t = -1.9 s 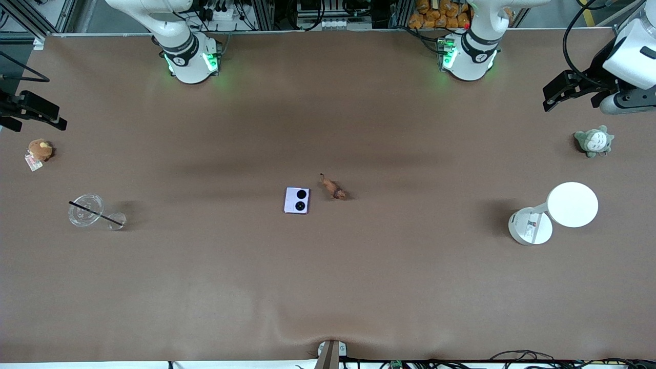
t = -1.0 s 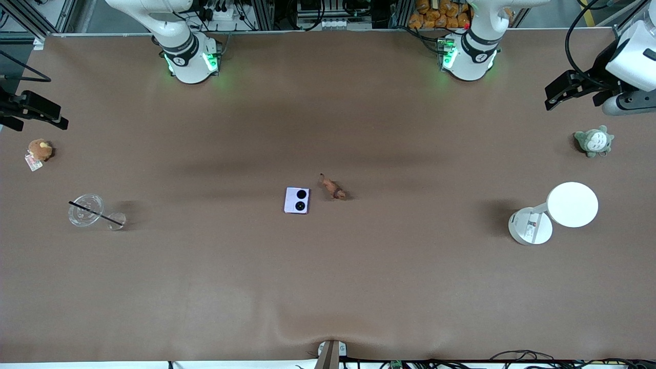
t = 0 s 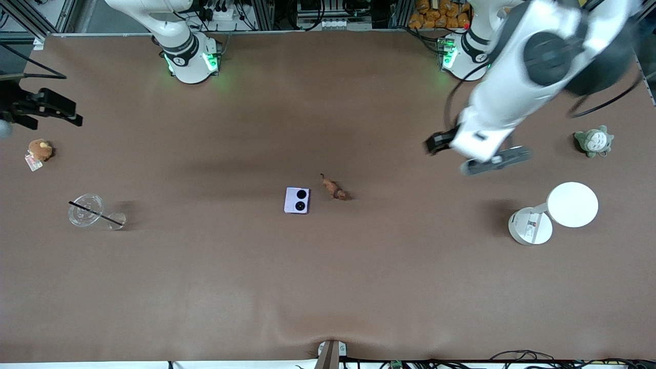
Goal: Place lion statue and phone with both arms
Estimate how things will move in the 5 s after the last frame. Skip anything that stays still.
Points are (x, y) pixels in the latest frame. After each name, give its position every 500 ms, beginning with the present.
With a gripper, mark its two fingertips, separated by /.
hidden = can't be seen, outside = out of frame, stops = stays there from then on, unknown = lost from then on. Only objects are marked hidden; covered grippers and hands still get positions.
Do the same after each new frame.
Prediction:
brown lion statue: (333, 189) (333, 189) hidden hidden hidden hidden hidden (488, 224) stops
robot's left gripper: (435, 152)/(470, 142) (355, 176)/(381, 160) (327, 194)/(348, 176) (328, 199)/(341, 187) (351, 212)/(361, 206) (423, 215)/(435, 213) (479, 220)/(491, 220) (488, 231)/(499, 232) (482, 232)/(494, 233) (476, 224)/(507, 226) (499, 179)/(537, 177)
robot's right gripper: (39, 126)/(80, 122) (108, 137)/(147, 126) (127, 136)/(163, 124) (119, 163)/(155, 154) (145, 208)/(177, 207) (204, 223)/(232, 228) (259, 214)/(287, 214) (274, 211)/(301, 209) (282, 206)/(309, 205) stops

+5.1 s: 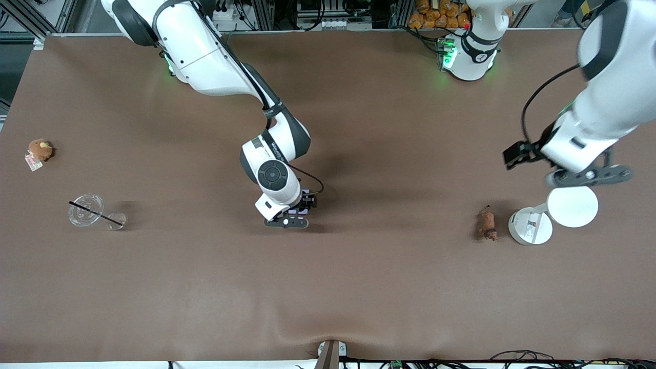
lavender flip phone: (296, 200) (235, 237) (182, 233) (156, 229) stops
robot's left gripper: (510, 168)/(549, 165) (544, 142)/(587, 140) (551, 105)/(594, 102) (556, 106)/(599, 102) (561, 108)/(603, 103) (565, 107)/(607, 103) (572, 108)/(615, 102) (567, 110)/(609, 105) (561, 111)/(605, 106) (564, 114)/(608, 109) (564, 116)/(607, 111)
robot's right gripper: (285, 206)/(307, 206) (223, 240)/(247, 242) (146, 246)/(170, 247) (146, 230)/(169, 231) (138, 232)/(160, 233) (137, 232)/(163, 232) (101, 231)/(131, 232) (46, 166)/(83, 164) (31, 117)/(71, 116) (23, 110)/(67, 109) (25, 111)/(68, 111)

